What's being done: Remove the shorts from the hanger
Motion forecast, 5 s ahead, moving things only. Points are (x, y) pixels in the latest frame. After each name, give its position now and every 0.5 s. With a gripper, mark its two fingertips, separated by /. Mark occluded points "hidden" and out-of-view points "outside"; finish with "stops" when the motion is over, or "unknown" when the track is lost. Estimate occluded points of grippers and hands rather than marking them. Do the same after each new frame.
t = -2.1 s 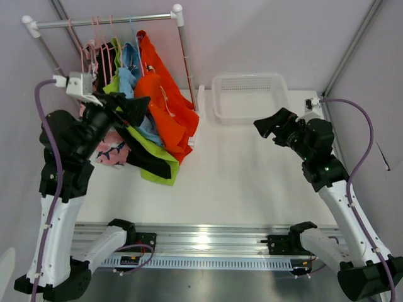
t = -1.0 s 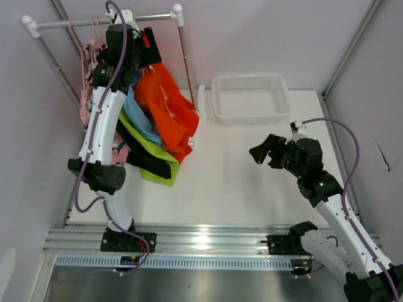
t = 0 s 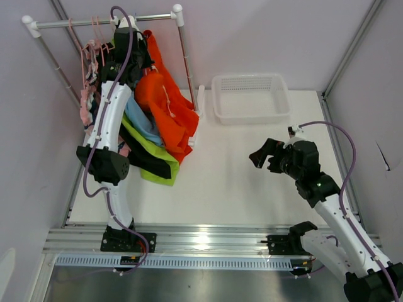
orange shorts: (167, 106) (161, 101) (149, 103) (150, 102) (150, 110) (153, 110) (163, 127) (177, 130) (225, 100) (259, 84) (256, 90)
light blue shorts: (142, 101) (138, 100) (133, 99) (134, 99) (138, 99) (138, 99) (142, 99) (143, 99) (145, 102) stops
blue wire hanger: (140, 53) (134, 45) (126, 48) (123, 53) (125, 62) (125, 63) (128, 78) (139, 108) (144, 155) (152, 163) (155, 161)
robot's left gripper: (147, 57)/(147, 57) (139, 46)/(139, 46) (136, 51)/(136, 51) (131, 58)/(131, 58) (133, 67)/(133, 67) (133, 67)/(133, 67) (130, 66)/(130, 66) (147, 102)/(147, 102) (148, 153)/(148, 153) (157, 160)/(157, 160) (161, 158)/(161, 158)
robot's right gripper: (250, 156)/(269, 159) (228, 131)/(249, 128) (127, 148)/(152, 133) (119, 147)/(145, 134) (121, 147)/(149, 134) (133, 141)/(133, 141) (156, 191)/(156, 191) (173, 125)/(173, 125) (235, 22)/(235, 22) outside (268, 26)/(269, 27)

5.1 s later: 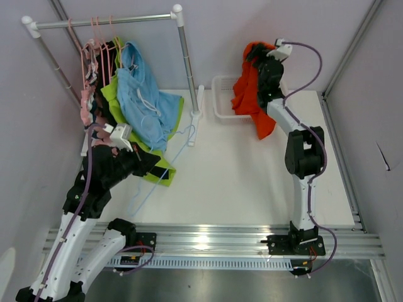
orange shorts: (255, 91) (247, 97) stops
light blue shorts: (145, 102) (145, 102) (146, 102) (147, 102) (146, 102) (145, 102) (145, 102) (145, 102) (145, 101) (140, 96) (135, 92)
blue wire hanger: (155, 160) (140, 136) (156, 56) (160, 54) (167, 56) (163, 54) stops
robot's left gripper: (160, 157)/(160, 157) (146, 113)/(146, 113) (163, 47)/(163, 47) (161, 52)/(162, 52) (143, 50)/(165, 45) (109, 49)/(127, 43) (115, 58)/(129, 54) (121, 56)/(131, 52) (120, 52)/(120, 52) (113, 44)/(113, 44) (114, 51)/(114, 51)
robot's right gripper: (254, 46)/(269, 52) (263, 75)/(283, 86) (267, 131)/(287, 140) (261, 147)/(282, 154) (257, 149)/(278, 155) (256, 153)/(278, 158) (260, 155)/(282, 161) (258, 158)/(281, 164) (257, 159)/(279, 164) (198, 140)/(223, 131) (117, 139)/(142, 125)

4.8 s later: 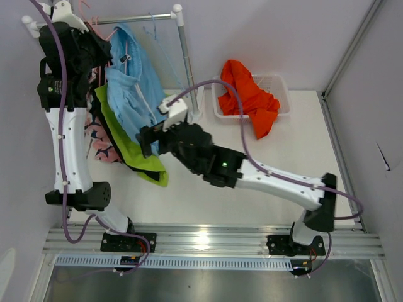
light blue shorts: (134, 91) (135, 94) (138, 114) (160, 132) (170, 134) (222, 94) (260, 98) (265, 106) stops
lime green shorts: (133, 118) (135, 116) (135, 113) (138, 112) stops
blue wire hanger: (164, 55) (162, 57) (161, 57) (163, 55) (162, 55) (171, 54) (155, 56) (154, 53) (152, 55) (156, 56) (169, 55)
pink wire hanger: (113, 49) (118, 63) (121, 84) (123, 109) (123, 140) (132, 164) (135, 166) (129, 133) (128, 89) (146, 65) (171, 56)
robot's left gripper: (109, 44)/(109, 44) (113, 56)/(113, 56) (117, 66)/(117, 66) (121, 69)/(121, 69) (120, 122)/(120, 122) (137, 156)/(137, 156) (136, 154)/(136, 154) (131, 130)/(131, 130) (123, 63)/(123, 63) (144, 34)/(144, 34) (177, 42)/(177, 42)
robot's right gripper: (137, 135)/(163, 121) (118, 131)/(124, 127) (150, 176)/(151, 176) (157, 164)/(158, 164) (176, 96)/(177, 96) (252, 26)/(253, 26) (265, 30)/(266, 30) (236, 80)/(254, 85) (241, 140)/(261, 146) (242, 162)/(263, 165) (244, 173)/(263, 175)

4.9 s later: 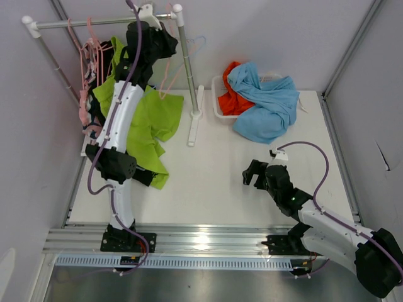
lime green shorts: (138, 112) (138, 112) (138, 112) (138, 112) (138, 112) (139, 112) (142, 111) (146, 101) (145, 105) (135, 111) (133, 117)
blue wire hanger: (170, 55) (165, 55) (161, 57) (159, 58) (157, 58) (156, 58) (156, 58) (160, 60) (159, 60) stops
pink wire hanger: (102, 58) (102, 58) (102, 58) (102, 58) (103, 58) (103, 58) (109, 57) (113, 46) (115, 52) (102, 59) (103, 63)
robot's left gripper: (175, 41)/(175, 41) (162, 49)/(182, 45) (81, 28)/(109, 20) (97, 58)/(104, 55) (99, 61)/(106, 59) (104, 68)/(109, 65) (116, 62)/(116, 62) (121, 48)/(121, 48) (121, 62)/(121, 62) (108, 72)/(108, 72) (111, 75)/(111, 75)
robot's right gripper: (244, 172)/(263, 175) (242, 173)/(261, 175) (241, 176)/(259, 179) (240, 177)/(259, 179) (240, 177)/(259, 179) (241, 176)/(259, 179) (241, 176)/(259, 179) (210, 158)/(229, 151) (108, 154)/(133, 136) (98, 158)/(123, 140) (96, 168)/(125, 149)

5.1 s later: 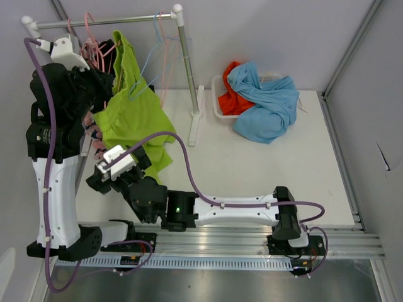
light blue shorts: (265, 103) (265, 103) (265, 103) (265, 103) (265, 103) (266, 104) (266, 106) (269, 109) stops
lime green shorts: (133, 118) (137, 116) (153, 144) (157, 149) (166, 156) (208, 122) (250, 87) (244, 106) stops
blue wire hanger: (156, 59) (157, 60) (161, 59) (171, 50) (161, 52) (162, 53) (164, 55) (164, 54) (159, 53) (144, 48) (144, 49)
pink wire hanger: (167, 60) (167, 60) (168, 60) (168, 58) (151, 59) (155, 60) (160, 60) (161, 60) (154, 60) (141, 58) (151, 59)
pink wire hanger: (104, 64) (105, 67) (111, 87) (123, 129) (120, 129) (127, 140) (134, 150) (135, 150) (121, 101) (127, 59) (139, 56)
robot's left gripper: (111, 76)/(111, 76) (112, 78)/(112, 78) (115, 82)/(115, 82) (127, 126)/(127, 126) (120, 126)/(120, 126) (135, 146)/(135, 146) (136, 150)/(136, 150) (136, 148)/(136, 148) (122, 98)/(122, 98) (126, 57)/(126, 57) (142, 55)/(142, 55)
robot's right gripper: (97, 164)/(126, 145) (118, 145)/(120, 144) (141, 182)/(141, 182) (163, 109)/(163, 109) (187, 151)/(188, 151) (270, 84)/(270, 84) (266, 2)/(267, 2) (247, 87)/(265, 93) (257, 100)/(277, 110) (240, 165)/(258, 169) (239, 178)/(257, 181)

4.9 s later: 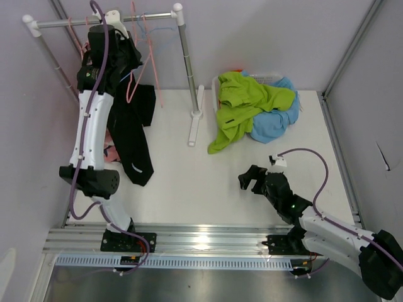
black shorts: (126, 112) (126, 112) (126, 112) (126, 112) (126, 112) (126, 112) (127, 109) (127, 107) (127, 114) (129, 128) (131, 132)
pink wire hanger: (150, 59) (156, 59) (162, 59) (164, 59) (164, 59) (164, 59) (165, 59) (166, 59) (167, 59) stops
pink wire hanger: (139, 55) (144, 59) (149, 62) (149, 62) (149, 62) (149, 62) (149, 62) (148, 62) (147, 60) (145, 60) (144, 60)
pink wire hanger: (100, 57) (100, 57) hidden (100, 57) (101, 57) (101, 57) (102, 56) (97, 51) (97, 62) (103, 78) (107, 84)
robot's left gripper: (140, 55)/(140, 55) (148, 52)/(148, 52) (125, 58)/(148, 54) (85, 67)/(111, 59) (94, 68)/(112, 62) (97, 70)/(109, 65) (104, 70)/(104, 70) (102, 65)/(102, 65) (101, 78)/(101, 78) (109, 94)/(109, 94) (112, 98)/(112, 98)
robot's right gripper: (239, 176)/(258, 179) (235, 179)/(253, 181) (235, 179)/(252, 181) (234, 179)/(251, 181) (233, 179)/(251, 181) (233, 180)/(251, 181) (233, 180)/(251, 181) (233, 180)/(250, 181) (232, 181)/(249, 181) (182, 188)/(201, 177) (126, 176)/(147, 161)

